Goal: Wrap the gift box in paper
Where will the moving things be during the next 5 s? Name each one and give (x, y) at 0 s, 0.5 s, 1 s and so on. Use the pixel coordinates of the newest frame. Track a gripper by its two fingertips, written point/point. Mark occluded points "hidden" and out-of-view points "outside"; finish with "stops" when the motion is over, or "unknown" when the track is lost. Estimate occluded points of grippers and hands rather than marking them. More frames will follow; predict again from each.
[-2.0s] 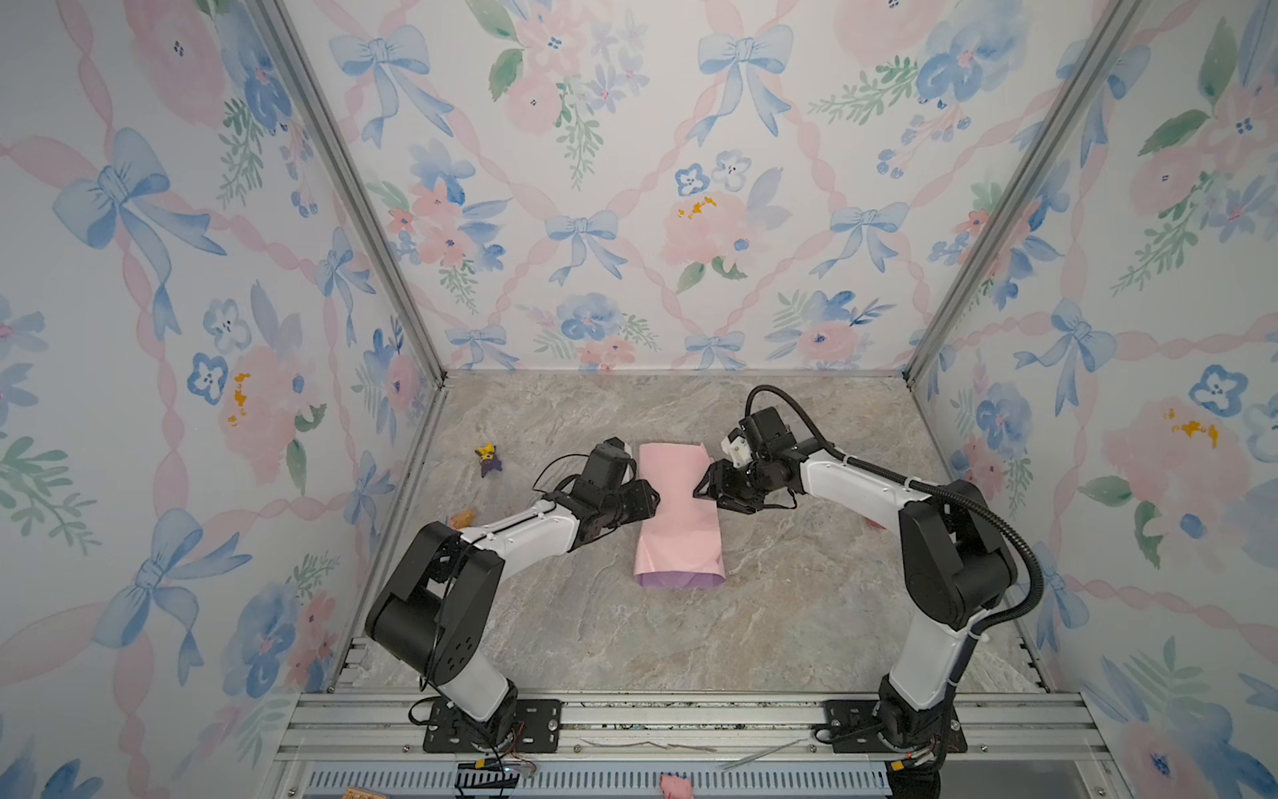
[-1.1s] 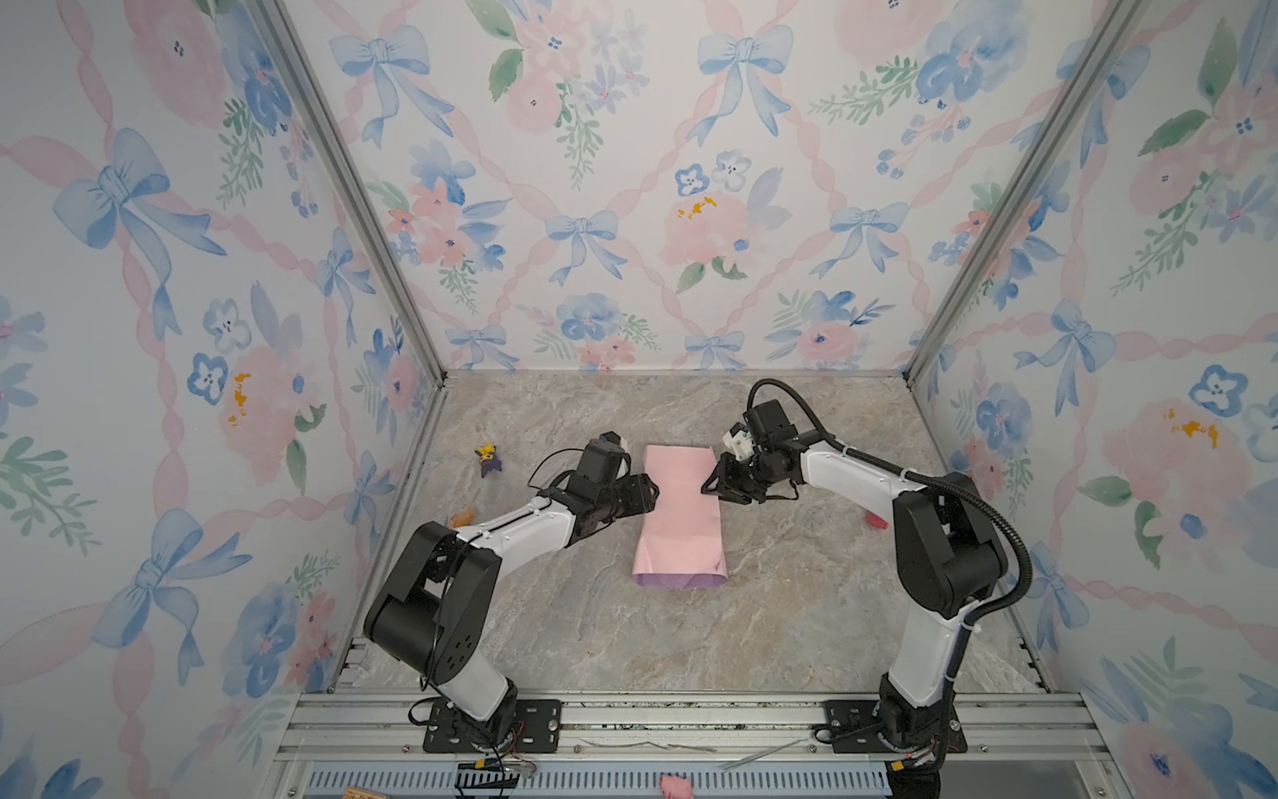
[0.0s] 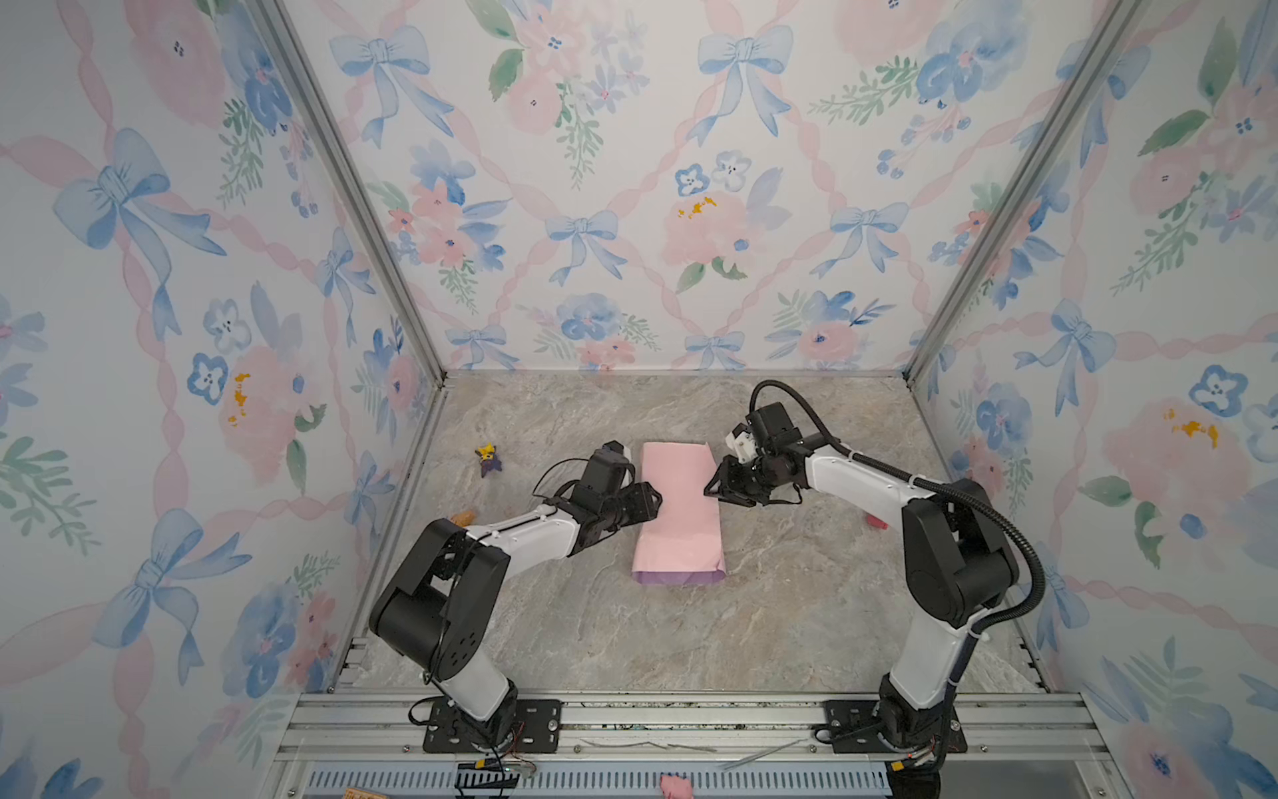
robot's right gripper: (705, 493)/(716, 497) (703, 493)/(711, 496) (702, 490)/(716, 495) (788, 428)/(804, 434) (785, 448)/(799, 453) (781, 446)/(791, 450) (785, 454)/(795, 459) (779, 450)/(786, 455) stops

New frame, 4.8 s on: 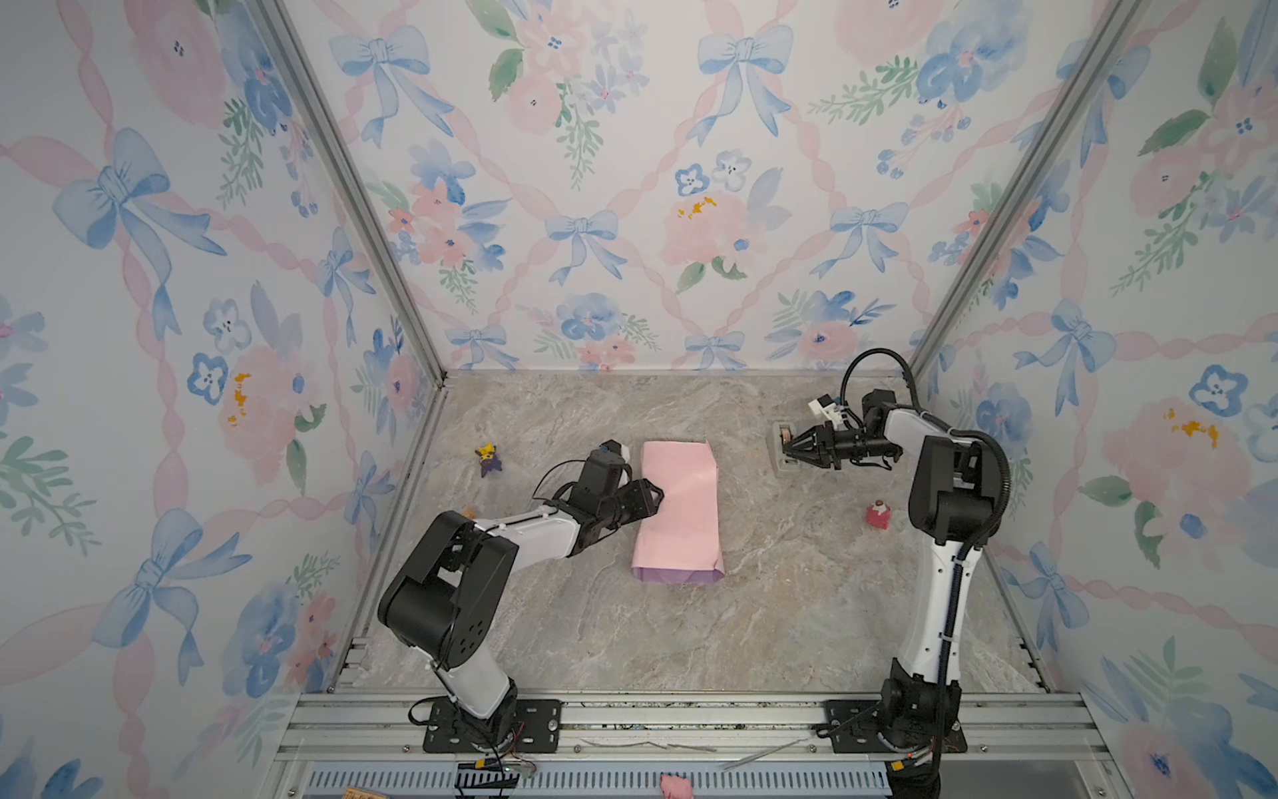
piece of clear tape: (787, 453) (787, 453) (788, 455) (789, 457) (791, 459) (791, 473) (791, 486) (791, 499) (784, 481) (727, 487) (705, 489)
robot's right gripper: (783, 449)/(786, 453) (784, 450)/(785, 453) (784, 452)/(784, 452) (786, 444)/(786, 444) (790, 457)/(790, 457) (789, 490)/(789, 490) (786, 495)/(786, 496) (794, 498)/(794, 498) (794, 488)/(794, 488) (719, 482)/(719, 482) (704, 491)/(704, 491)

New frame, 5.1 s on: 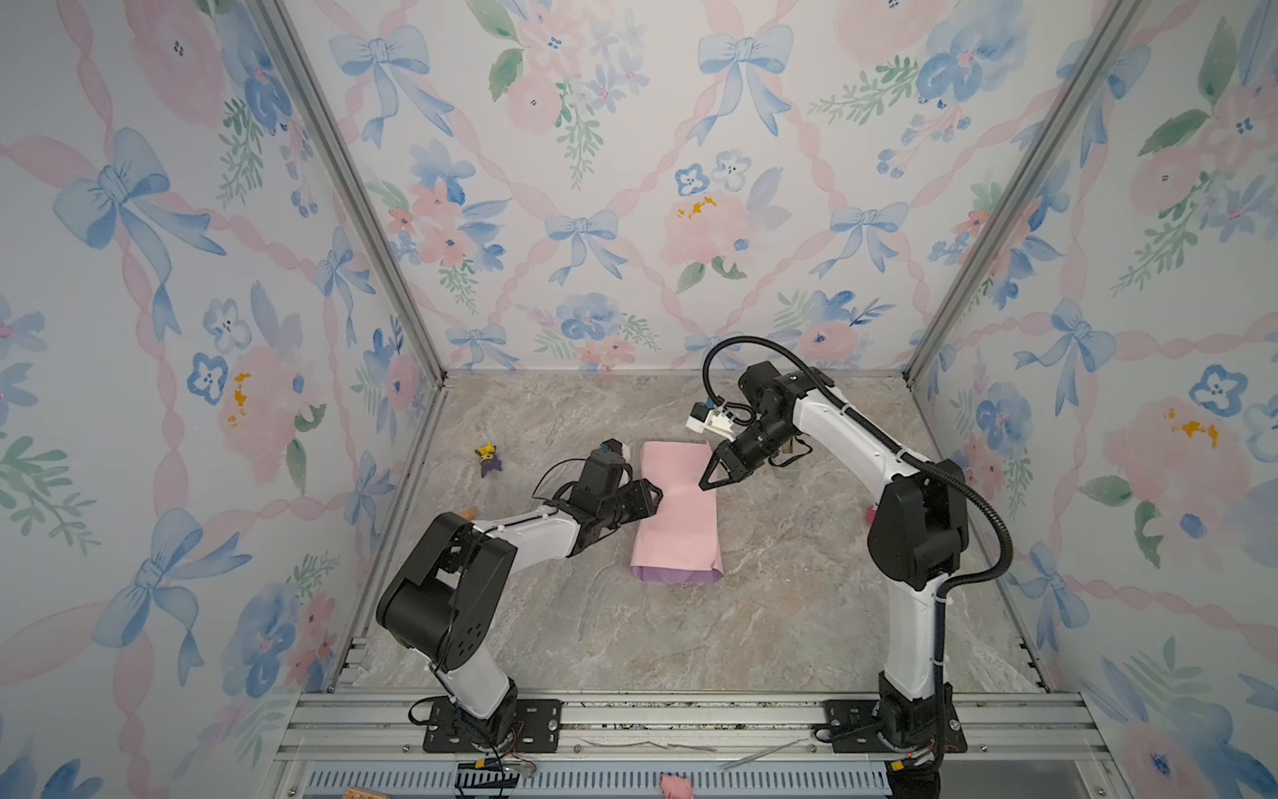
robot's right gripper: (702, 488)/(702, 488) (711, 502)/(711, 501) (715, 509)/(715, 509) (723, 510)/(724, 510) (722, 510)/(722, 510) (719, 507)/(721, 507) (720, 504)/(721, 505) (728, 504)/(728, 504) (708, 487)/(708, 487) (714, 503)/(714, 503) (718, 506)/(718, 506)

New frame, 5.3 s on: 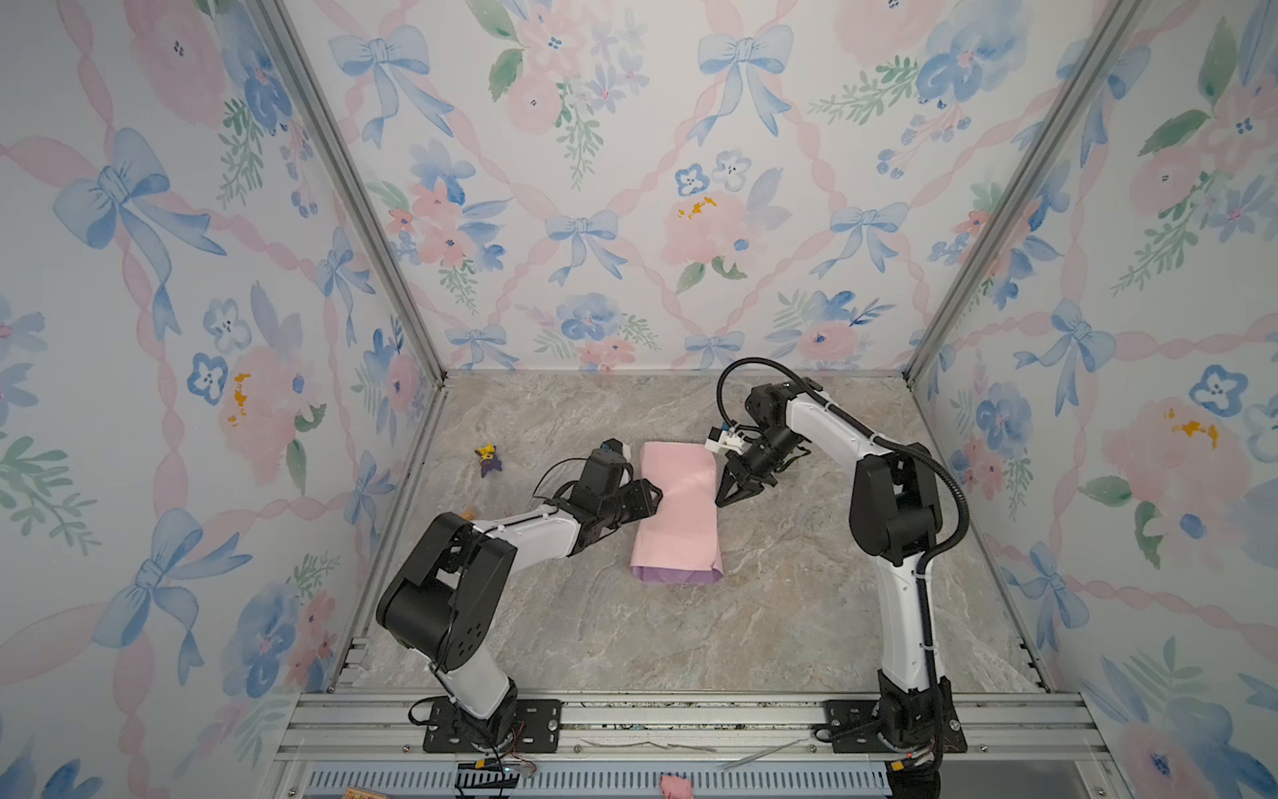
robot's right gripper: (719, 504)/(720, 504) (715, 503)/(719, 504) (713, 502)/(718, 504) (711, 502)/(717, 504) (708, 499)/(718, 502) (708, 499)/(722, 503) (720, 489)/(736, 493) (712, 482)/(715, 483) (704, 491)/(705, 491) (697, 482)/(699, 482) (701, 472)/(714, 473)

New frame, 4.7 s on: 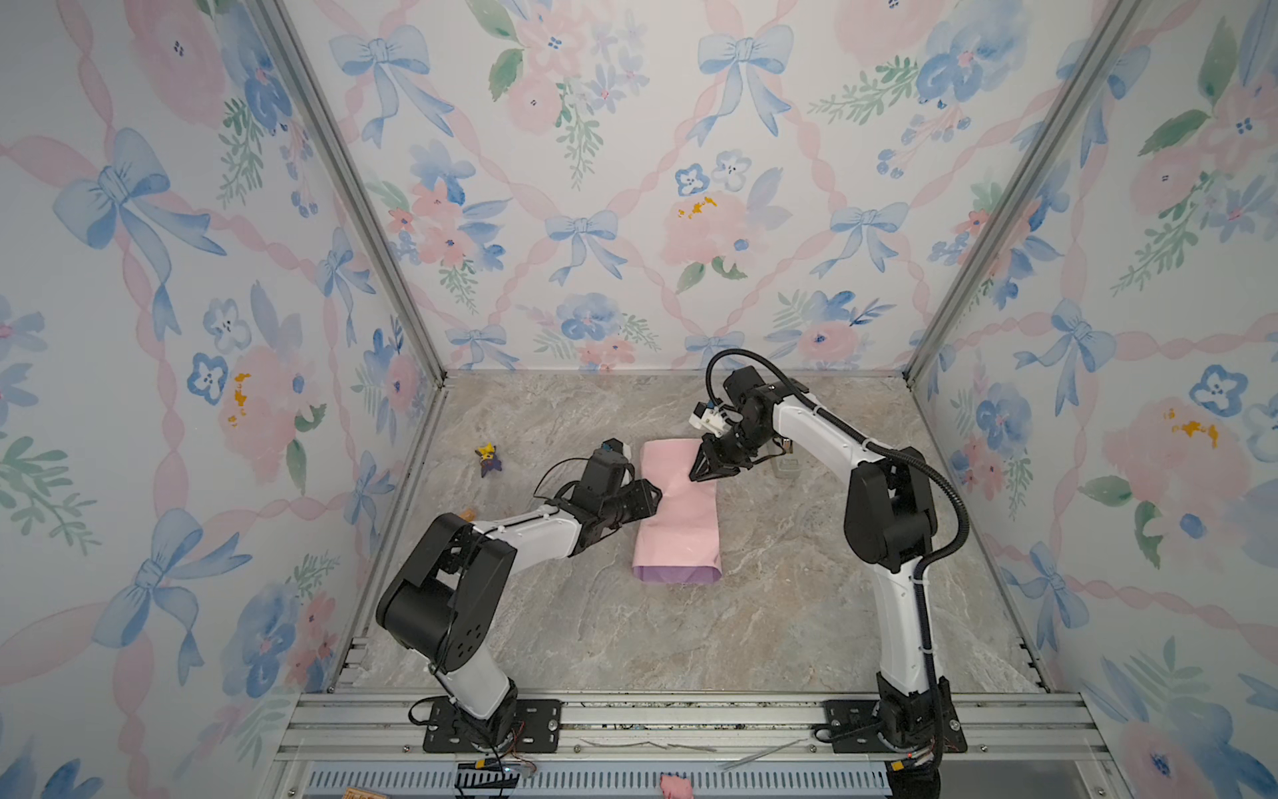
robot's right gripper: (691, 478)/(697, 478) (721, 479)/(737, 482) (706, 491)/(718, 493) (706, 497)/(718, 499) stops

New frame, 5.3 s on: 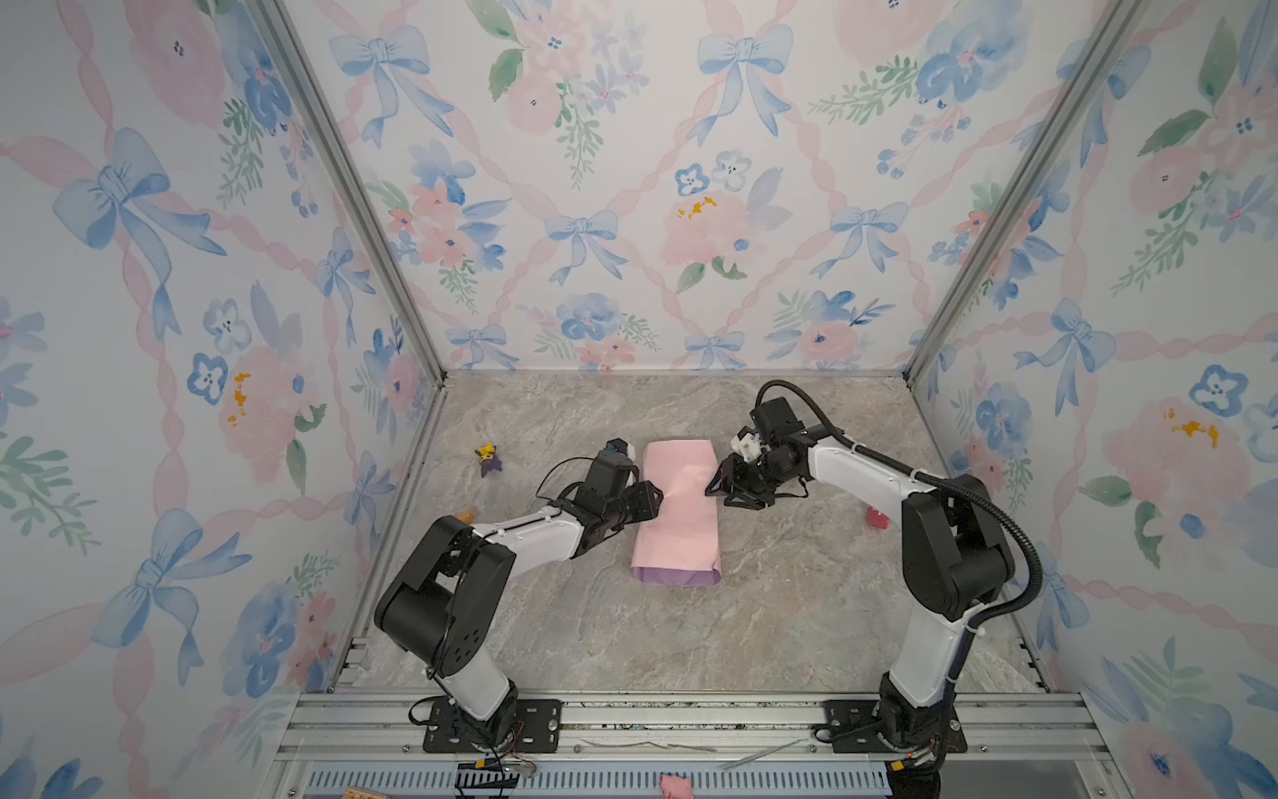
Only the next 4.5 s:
robot's left gripper: (647, 499)/(662, 496) (647, 499)/(662, 496) (647, 499)/(662, 496) (637, 496)/(661, 490) (634, 524)/(651, 517) (639, 510)/(658, 506) (664, 490)/(684, 514) (670, 492)/(685, 520) stops
robot's right gripper: (708, 492)/(725, 502) (709, 493)/(720, 499) (708, 493)/(714, 497) (705, 474)/(723, 483) (701, 503)/(718, 509) (716, 498)/(734, 504) (739, 518)/(759, 521) (728, 522)/(749, 520) (716, 532)/(737, 527) (711, 520)/(730, 515)

